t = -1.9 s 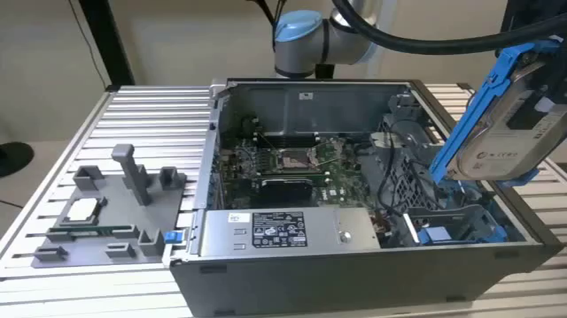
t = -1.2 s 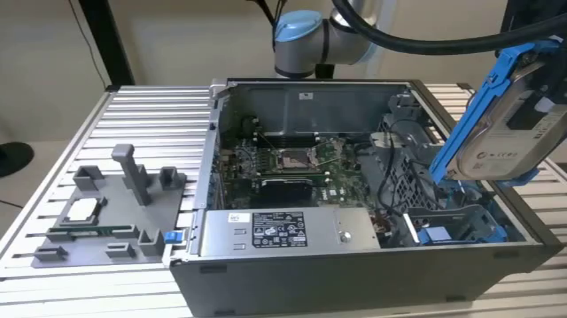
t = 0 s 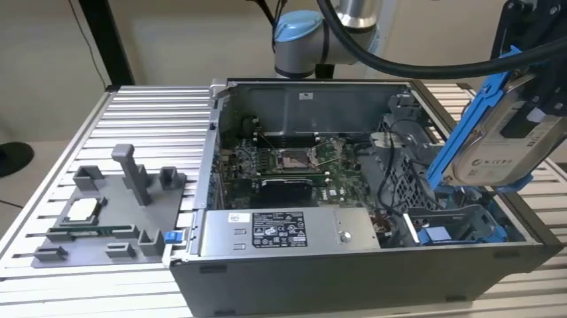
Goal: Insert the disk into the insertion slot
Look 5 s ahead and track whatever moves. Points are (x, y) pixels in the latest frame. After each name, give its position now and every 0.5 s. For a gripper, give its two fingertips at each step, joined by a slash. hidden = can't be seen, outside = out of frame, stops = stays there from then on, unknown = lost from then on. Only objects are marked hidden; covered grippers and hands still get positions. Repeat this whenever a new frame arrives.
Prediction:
hard disk in blue caddy: (509, 128) (508, 131) (506, 135) (503, 140) (500, 144) (498, 147) (496, 150) (494, 152) stops
gripper: (503, 127)/(503, 127) (501, 130)/(501, 130) (498, 135)/(498, 135) (494, 140)/(494, 140) (491, 145)/(491, 145) (488, 149)/(488, 149) (486, 153)/(486, 153) (484, 155)/(484, 155) stops

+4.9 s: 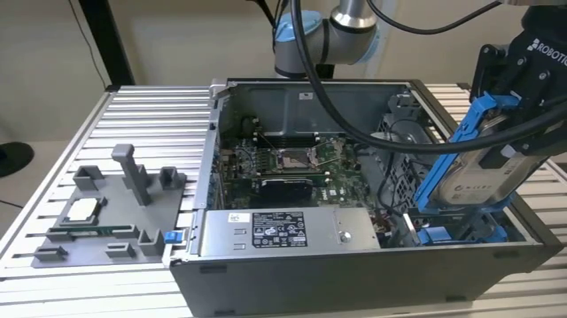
hard disk in blue caddy: (493, 155) (492, 156) (491, 157) (490, 159) (488, 163) (486, 165) (484, 170) (481, 173) (480, 175) stops
gripper: (483, 157)/(483, 157) (482, 158)/(482, 158) (481, 160)/(481, 160) (479, 162)/(479, 162) (479, 165)/(479, 165) (478, 169)/(478, 169) (476, 173)/(476, 173) (474, 175)/(474, 175) stops

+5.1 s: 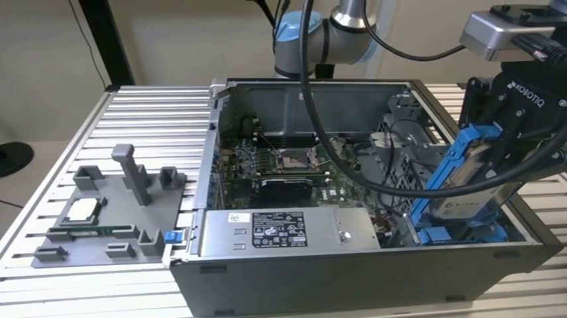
hard disk in blue caddy: (478, 178) (476, 182) (473, 186) (470, 190) (468, 194) (465, 198) stops
gripper: (471, 178)/(471, 178) (469, 180)/(469, 180) (465, 184)/(465, 184) (461, 189)/(461, 189) (458, 194)/(458, 194) (455, 198)/(455, 198) (454, 200)/(454, 200) (448, 187)/(464, 210) (442, 169)/(479, 222) (442, 169)/(479, 221) (444, 165)/(482, 218)

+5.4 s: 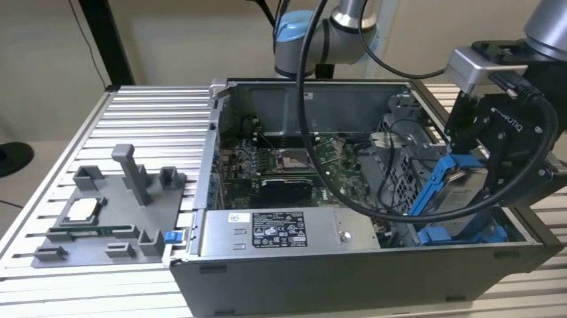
gripper: (447, 160)/(486, 213) (447, 161)/(486, 213) (458, 192)/(458, 192) (458, 192)/(458, 192) (458, 192)/(458, 192) (458, 191)/(458, 191) (458, 189)/(458, 189) (457, 188)/(457, 188) (463, 187)/(463, 187) stops

